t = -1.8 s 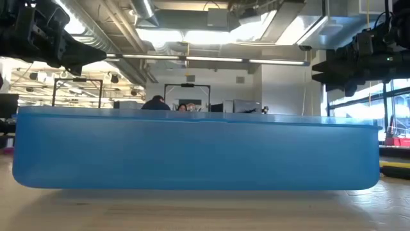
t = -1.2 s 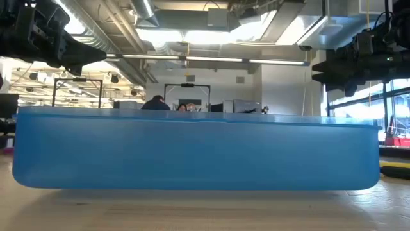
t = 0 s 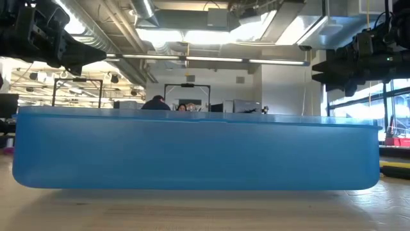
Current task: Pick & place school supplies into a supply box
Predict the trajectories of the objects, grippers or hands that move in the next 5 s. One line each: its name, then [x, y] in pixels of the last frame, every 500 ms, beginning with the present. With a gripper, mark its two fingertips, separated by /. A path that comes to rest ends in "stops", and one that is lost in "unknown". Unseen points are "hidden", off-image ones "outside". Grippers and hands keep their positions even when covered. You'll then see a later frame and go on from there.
robot's right gripper: [313, 65]/[313, 74] [313, 65]/[313, 74] [313, 66]/[313, 74] [313, 66]/[313, 74] [313, 66]/[313, 74] [313, 61]/[313, 70] [319, 30]/[314, 41] [328, 95]/[339, 98] [333, 119]/[346, 119] [337, 135]/[352, 132] [336, 145]/[351, 141]

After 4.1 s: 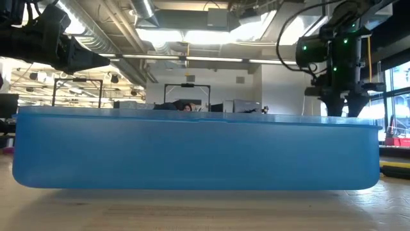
robot's right gripper: [336, 123]/[351, 122] [333, 138]/[348, 135] [336, 145]/[352, 141] [339, 156]/[356, 154] [339, 157]/[356, 155] [337, 157]/[345, 156] [337, 157]/[343, 157] [338, 156]/[339, 156] [322, 143]/[324, 143] [265, 108]/[265, 109] [227, 31]/[224, 35]

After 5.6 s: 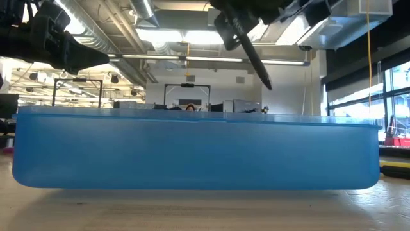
blue plastic supply box: [197, 150] [203, 150] [215, 151] stops
black pen: [250, 50] [235, 87] hidden hidden hidden hidden hidden hidden hidden hidden hidden
robot's right gripper: outside [178, 80]/[176, 85] [177, 118]/[176, 120] [178, 118]/[176, 121] [196, 113]/[193, 118] [312, 93]/[307, 96] [330, 139]/[325, 137] [343, 150]/[337, 148] [341, 150]/[335, 148] [335, 151]/[326, 148] [342, 170]/[335, 165]

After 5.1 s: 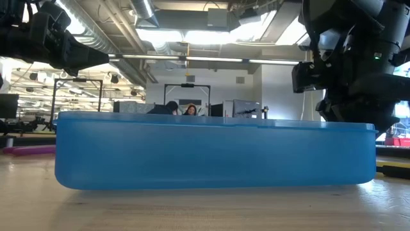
blue plastic supply box: [215, 151] [215, 151] [215, 151] [215, 151] [224, 151] [228, 151] [229, 151] [229, 151] [229, 151] [227, 122] [227, 119]
yellow utility knife: [392, 164] [392, 164] [354, 109] [296, 59] [250, 95] [238, 108] [232, 122] hidden hidden hidden hidden
robot's left gripper: [109, 61]/[109, 59] [110, 48]/[109, 45] [111, 51]/[110, 48] [112, 55]/[110, 51] [117, 66]/[115, 62] [128, 89]/[129, 86] [126, 122]/[126, 120] [120, 138]/[122, 136] [118, 140]/[120, 137] [104, 145]/[106, 137] [58, 132]/[68, 131]
robot's right gripper: [342, 170]/[335, 166] [342, 163]/[339, 162] [319, 98]/[316, 100] [265, 29]/[261, 35] [230, 73]/[226, 77] [219, 80]/[214, 84] [215, 112]/[210, 114] [217, 112]/[209, 116] [220, 113]/[209, 119] [220, 123]/[211, 127] [219, 124]/[211, 128]

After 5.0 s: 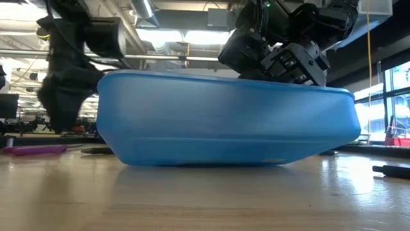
blue plastic supply box: [227, 119] [227, 119] [227, 119] [224, 142] [223, 144] stops
pink scissors: [40, 150] [40, 150] [40, 150] [40, 150] [40, 151] [40, 151] [85, 125] [156, 101] [214, 96] [227, 118] [224, 124]
robot's left gripper: [58, 132]/[68, 131] [28, 131]/[40, 130] [19, 146]/[31, 149] [12, 153]/[20, 155] [19, 154]/[20, 155] [26, 155]/[27, 156] [67, 129]/[69, 130] [143, 99]/[143, 96] [190, 116]/[187, 113] [165, 147]/[158, 145] [165, 150]/[159, 148]
robot's right gripper: [219, 124]/[211, 128] [219, 125]/[211, 128] [219, 124]/[211, 129] [216, 122]/[209, 126] [217, 101]/[209, 108] [283, 106]/[273, 113] [320, 102]/[310, 111] [321, 102]/[312, 112] [382, 117]/[376, 129] outside outside

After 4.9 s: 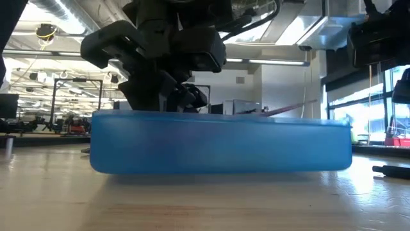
blue plastic supply box: [220, 143] [220, 144] [220, 145] [220, 153] [219, 153] [217, 153] [217, 153] [216, 154] [214, 155] [207, 158] [200, 162]
robot's left gripper: [166, 149]/[160, 147] [163, 150]/[157, 149] [165, 152]/[156, 149] [165, 152]/[157, 149] [166, 152]/[156, 148] [180, 125]/[160, 117] [242, 112]/[242, 107] [261, 124]/[266, 124] [264, 138]/[267, 138] [266, 138]/[264, 133] [249, 121]/[239, 113]
robot's right gripper: outside outside outside/[401, 185] [409, 189]/[403, 187] [409, 179]/[402, 178] outside/[407, 174] outside/[409, 174] outside/[409, 174] outside/[409, 174] outside/[409, 171] outside/[408, 170]

